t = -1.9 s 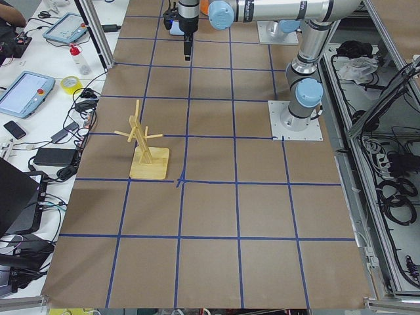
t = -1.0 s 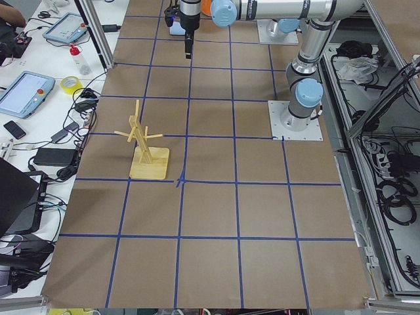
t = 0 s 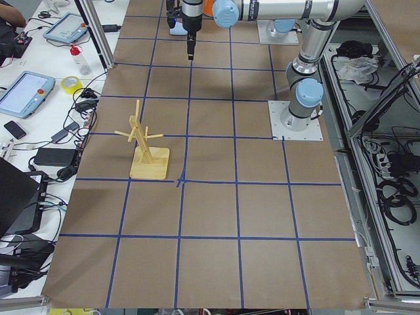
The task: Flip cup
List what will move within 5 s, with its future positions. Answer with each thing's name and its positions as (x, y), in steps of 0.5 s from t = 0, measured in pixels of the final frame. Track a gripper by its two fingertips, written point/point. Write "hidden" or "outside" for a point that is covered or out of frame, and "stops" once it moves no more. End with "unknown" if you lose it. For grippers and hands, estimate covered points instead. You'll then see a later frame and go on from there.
light blue cup: (177, 28) (177, 28) (177, 28) (177, 28) (177, 27) (175, 33) (177, 43) (179, 55) (182, 66) (182, 68) (182, 71)
robot's right gripper: (171, 17)/(174, 9) (173, 27)/(177, 19) (174, 34)/(177, 26) (174, 35)/(177, 27) (173, 30)/(174, 24) (172, 37)/(170, 30) (181, 56)/(174, 49) (186, 70)/(175, 64) (189, 72)/(177, 67) stops

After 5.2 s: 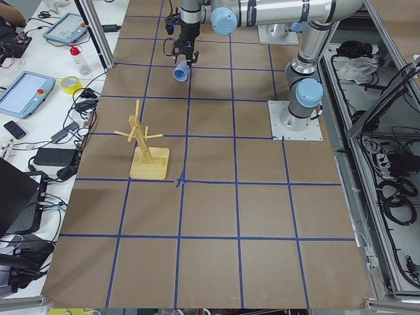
light blue cup: (182, 72) (182, 72) (182, 72) hidden hidden hidden hidden hidden (173, 68) (164, 74) (154, 83)
robot's left gripper: (189, 66)/(190, 53) (189, 68)/(190, 55) (188, 72)/(189, 59) (175, 76)/(176, 61) (173, 76)/(174, 60) (179, 77)/(179, 62) (181, 77)/(181, 63) (180, 71)/(180, 66) (173, 65)/(172, 64) (163, 65)/(163, 64) (153, 76)/(154, 75)
robot's right gripper: (189, 69)/(177, 64) (186, 51)/(173, 46) (184, 32)/(173, 26) (187, 15)/(179, 7) outside outside stops

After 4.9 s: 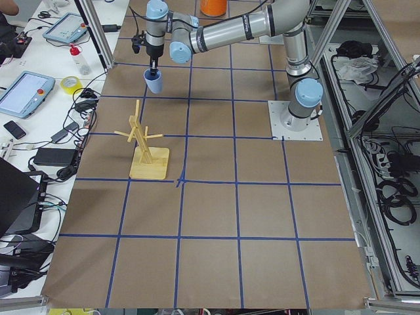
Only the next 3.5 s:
light blue cup: (154, 81) (157, 93) (160, 105) stops
robot's left gripper: (154, 74)/(154, 73) (156, 93)/(156, 92) (159, 101)/(159, 100) (159, 102)/(159, 95) (164, 86)/(165, 73) (183, 66)/(183, 53) (191, 61)/(191, 47) (193, 58)/(193, 45)

